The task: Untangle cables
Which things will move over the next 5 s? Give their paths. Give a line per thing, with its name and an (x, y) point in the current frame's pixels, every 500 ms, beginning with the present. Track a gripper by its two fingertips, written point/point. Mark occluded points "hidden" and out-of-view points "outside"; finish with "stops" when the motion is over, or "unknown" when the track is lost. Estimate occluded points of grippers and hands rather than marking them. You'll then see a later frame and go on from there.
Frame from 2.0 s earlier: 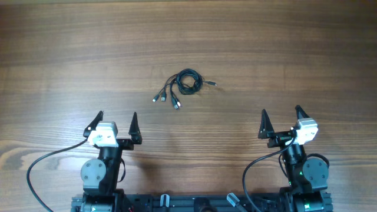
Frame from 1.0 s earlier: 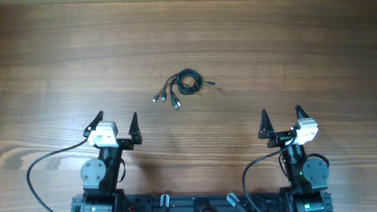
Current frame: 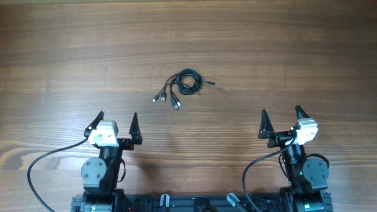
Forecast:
robot's left gripper: (103, 112)/(134, 113) (103, 112)/(134, 113) (102, 111)/(134, 112) (72, 107)/(111, 107) (115, 80)/(145, 78) (159, 91)/(161, 89) (161, 86)/(178, 80) (174, 82)/(190, 78) (171, 79)/(189, 75) (174, 79)/(189, 75) (177, 85)/(193, 82)

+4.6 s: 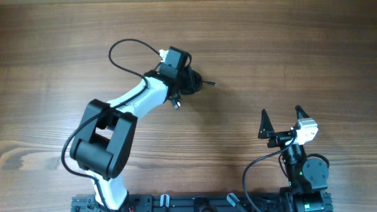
black tangled cable bundle: (184, 87) (185, 86) (186, 86) (186, 86) (186, 86) (189, 86) (191, 85) (192, 85) (192, 85) (192, 84) (190, 78)
robot's left gripper: (176, 81)/(191, 78) (176, 85)/(193, 82) (176, 86)/(193, 82) (176, 86)/(193, 82) (176, 84)/(194, 80) (180, 79)/(194, 77) (182, 82)/(189, 81) (180, 79)/(190, 78) (183, 81)/(186, 80) (184, 83)/(188, 83) (188, 77)/(188, 77)
robot's right gripper: (265, 110)/(296, 106) (265, 110)/(296, 106) (265, 110)/(296, 106) (265, 110)/(296, 106) (265, 110)/(296, 106) (265, 110)/(296, 106) (265, 110)/(296, 106) (265, 110)/(296, 106) (265, 110)/(295, 107) (268, 100)/(300, 93) (248, 68)/(276, 61)

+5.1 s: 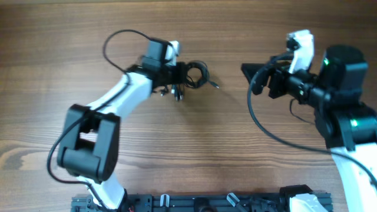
black tangled cable bundle: (190, 78) (177, 69) (173, 71) (175, 72) (177, 73) (184, 73) (192, 72) (199, 72) (199, 73) (194, 69) (187, 55)
robot's left gripper: (186, 73)/(186, 73) (170, 62)/(170, 62) (173, 64)/(173, 64) (174, 65)/(174, 65) (173, 55)/(177, 65) (160, 45)/(166, 42) (182, 62)/(187, 49) (185, 73)/(194, 54) (192, 68)/(202, 52) (198, 60)/(199, 60) (184, 55)/(184, 55)
robot's right gripper: (243, 66)/(269, 59) (210, 68)/(218, 68) (179, 66)/(184, 66) (181, 62)/(184, 63) (179, 66)/(179, 66) (186, 67)/(186, 66) (188, 71)/(189, 70) (202, 66)/(203, 66) (196, 73)/(196, 73) (188, 76)/(199, 68) (199, 63)/(209, 58)

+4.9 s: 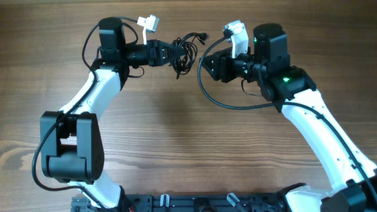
black tangled cable bundle: (187, 54) (188, 58) (189, 60) (191, 65) (203, 72) (213, 73) (213, 73) (211, 70) stops
robot's left gripper: (184, 53)/(184, 53) (185, 59)/(185, 59) (187, 60)/(187, 60) (184, 51)/(189, 51) (171, 59)/(184, 50) (185, 71)/(203, 62) (199, 77)/(210, 74) (201, 75)/(210, 71) (199, 72)/(205, 69) stops
robot's right gripper: (200, 61)/(213, 56) (193, 66)/(205, 62) (189, 61)/(190, 61) (191, 66)/(192, 66) (212, 75)/(213, 75) (220, 75)/(221, 75) (221, 75)/(221, 75) (220, 71)/(221, 71) (217, 71)/(218, 71) stops

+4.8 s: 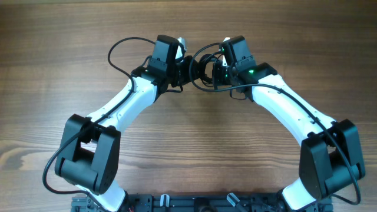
black tangled cable bundle: (210, 70) (208, 70) (207, 69) (202, 65) (194, 64) (184, 75) (185, 78) (180, 85) (176, 87) stops
robot's left gripper: (199, 71)/(203, 69) (199, 73)/(203, 71) (201, 69)/(201, 69) (192, 53)/(192, 53) (174, 56)/(174, 56) (147, 77)/(147, 77) (141, 79)/(141, 79) (141, 80)/(142, 80) (134, 88)/(151, 74) (129, 72)/(149, 56) (134, 74)/(157, 60)
robot's right gripper: (218, 71)/(219, 71) (215, 72)/(216, 72) (215, 71)/(215, 71) (212, 71)/(213, 71) (211, 68)/(211, 68) (208, 70)/(208, 70) (228, 74)/(230, 73) (210, 77)/(226, 73) (196, 68)/(211, 70) (194, 72)/(200, 76) (180, 84)/(189, 92)

